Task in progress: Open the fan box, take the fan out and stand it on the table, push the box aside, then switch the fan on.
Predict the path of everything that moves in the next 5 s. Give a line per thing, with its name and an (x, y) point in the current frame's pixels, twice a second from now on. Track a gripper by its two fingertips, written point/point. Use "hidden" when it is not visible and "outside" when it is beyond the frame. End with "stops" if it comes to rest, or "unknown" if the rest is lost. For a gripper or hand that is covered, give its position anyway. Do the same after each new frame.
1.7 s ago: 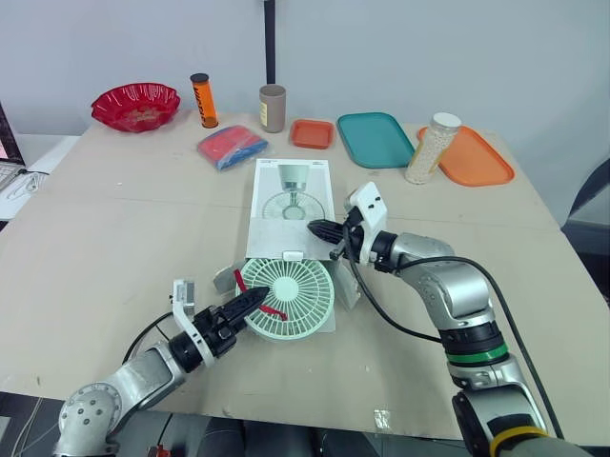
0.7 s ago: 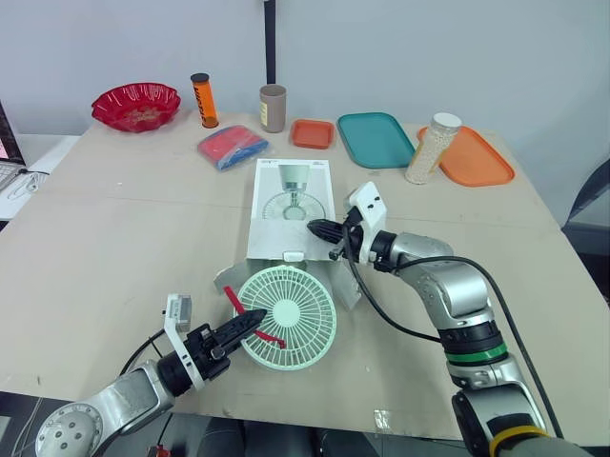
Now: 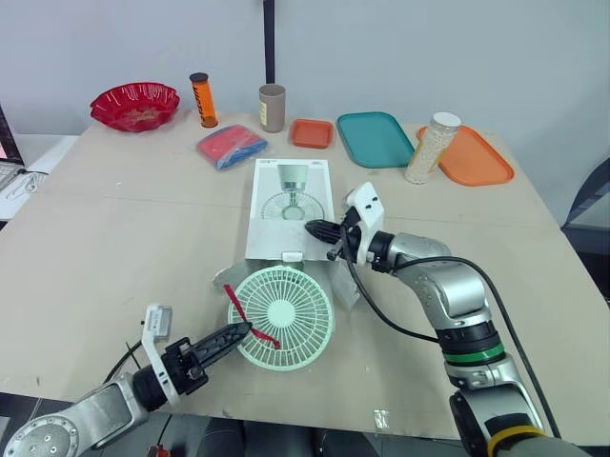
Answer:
left gripper: (250, 324)/(252, 328) (222, 319)/(235, 344) (198, 314)/(219, 358) (199, 307)/(211, 352) (205, 300)/(212, 335) (226, 296)/(230, 325) (244, 297)/(243, 325) (256, 299)/(252, 324) (260, 297)/(256, 321) (263, 295)/(258, 319) (266, 297)/(261, 317)
right gripper: (306, 223)/(304, 226) (304, 223)/(302, 226) (302, 223)/(301, 226) (304, 223)/(302, 226) (303, 222)/(302, 225) (306, 224)/(304, 227) (312, 232)/(311, 235) (335, 265)/(333, 270) (360, 304)/(359, 314) (367, 302)/(365, 335) (371, 298)/(369, 354)

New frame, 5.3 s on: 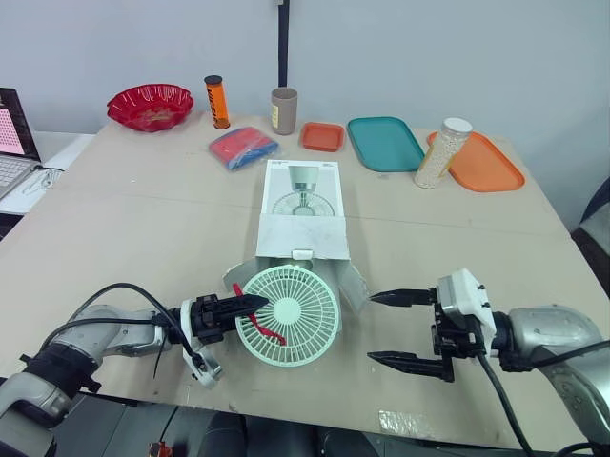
mint green desk fan: (290, 294) (279, 300) (269, 306) (267, 283) (194, 254) (117, 203) (86, 194) (97, 194) (100, 194) (95, 193) (101, 190)
left gripper: (269, 301)/(263, 316) (252, 293)/(249, 324) (235, 285)/(234, 332) (218, 270)/(246, 308) (143, 245)/(175, 274) (78, 198)/(110, 220) (40, 189)/(71, 205) (55, 192)/(92, 215) (59, 182)/(97, 207) (14, 158)/(27, 158) (21, 146)/(35, 145)
right gripper: (369, 298)/(367, 354) (359, 297)/(359, 354) (349, 295)/(351, 353) (341, 289)/(344, 347) (332, 287)/(336, 343) (322, 263)/(321, 317) (322, 243)/(315, 290) (318, 251)/(311, 299) stops

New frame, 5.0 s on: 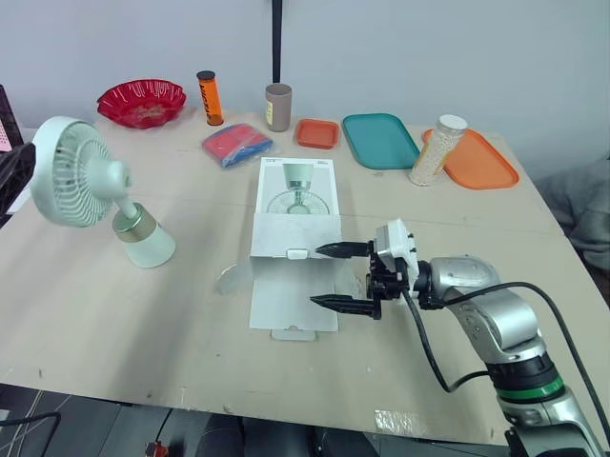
white cardboard fan box: (296, 234) (296, 234) (298, 234) (296, 234) (296, 234) (293, 227) (349, 234) (405, 241) (455, 246) (457, 246) (461, 247)
left gripper: (21, 146)/(35, 145) (6, 70)/(17, 67) (183, 217)/(213, 267) (214, 265)/(239, 308) (213, 277)/(239, 312) (213, 276)/(241, 311) (222, 267)/(247, 302) (230, 258)/(253, 293) (240, 252)/(261, 288) (243, 255)/(262, 293) (233, 259)/(255, 296)
right gripper: (315, 250)/(310, 298) (315, 254)/(310, 302) (325, 238)/(314, 283) (356, 239)/(334, 274) (351, 242)/(323, 270) (330, 252)/(325, 255) (385, 265)/(380, 269) (441, 277)/(435, 282) (490, 288)/(480, 296) (503, 298)/(471, 316) (422, 255)/(393, 288)

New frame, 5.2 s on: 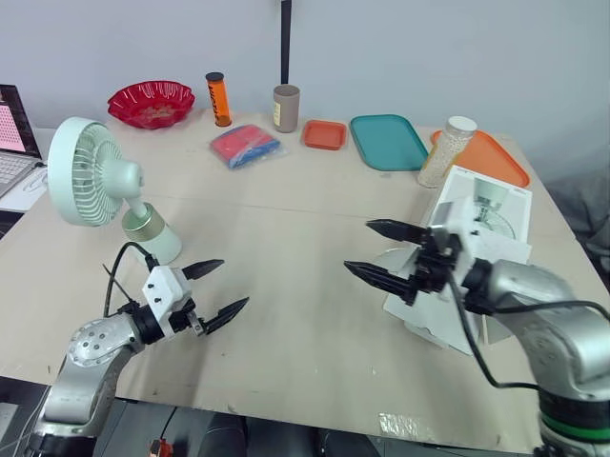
mint green desk fan: (112, 189) (111, 189) (110, 189) (108, 189) (137, 179) (191, 168) (252, 173) (260, 175) stops
left gripper: (225, 261)/(250, 297) (171, 272)/(212, 301) (72, 222)/(131, 240) (48, 197)/(105, 205) (90, 183)/(134, 189) (148, 169)/(183, 177) (214, 166)/(243, 178) (224, 166)/(253, 179) (226, 167)/(256, 181) (225, 168)/(255, 182) (220, 165)/(261, 195)
right gripper: (365, 223)/(343, 263) (309, 214)/(293, 249) (301, 222)/(287, 259) (301, 227)/(286, 266) (300, 222)/(283, 259) (295, 208)/(274, 242) (286, 186)/(258, 214) (281, 184)/(255, 209) (278, 188)/(257, 205) (274, 190)/(261, 199) (271, 193)/(261, 200)

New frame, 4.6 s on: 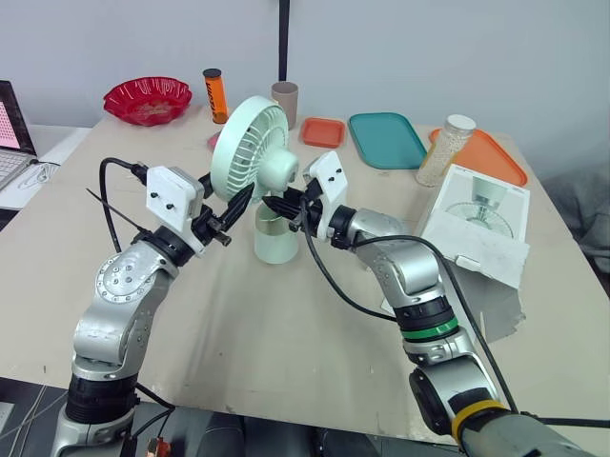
mint green desk fan: (261, 177) (257, 179) (280, 176) (289, 181) (295, 197) (289, 248) (292, 258) (294, 262) (295, 264) stops
left gripper: (225, 169)/(254, 183) (219, 165)/(262, 198) (184, 178)/(220, 210) (182, 200)/(213, 229) (189, 229)/(210, 250) (235, 273)/(237, 276) (257, 293)/(258, 296) (271, 302)/(272, 306) (277, 306)/(278, 310) (281, 310)/(282, 314) (281, 311)/(282, 315)
right gripper: (274, 190)/(262, 198) (271, 193)/(260, 201) (291, 189)/(280, 195) (298, 196)/(287, 203) (302, 212)/(292, 221) (297, 257)/(290, 269) (298, 267)/(293, 279) (301, 271)/(295, 282) (302, 273)/(296, 285) (303, 276)/(298, 288) (304, 278)/(298, 291)

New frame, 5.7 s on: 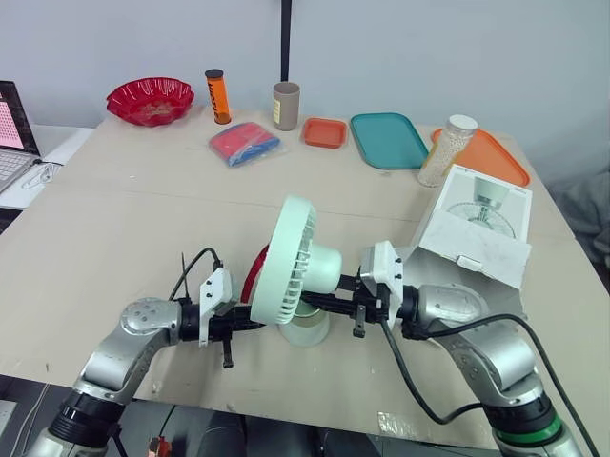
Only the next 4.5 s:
mint green desk fan: (297, 272) (297, 272) (297, 272) (297, 272) (297, 272) (297, 267) (298, 223) (298, 211) stops
left gripper: (280, 313)/(281, 317) (282, 314)/(283, 318) (281, 310)/(282, 314) (282, 310)/(283, 314) (282, 310)/(283, 314) (251, 280)/(252, 283) (218, 268)/(220, 271) (215, 268)/(217, 270) (220, 264)/(221, 267) (223, 257)/(225, 260)
right gripper: (306, 282)/(299, 294) (306, 283)/(299, 295) (305, 283)/(298, 295) (306, 283)/(299, 295) (306, 283)/(299, 295) (305, 277)/(299, 289) (305, 232)/(298, 243) (312, 209)/(295, 232) (319, 214)/(297, 247) (322, 243)/(307, 275)

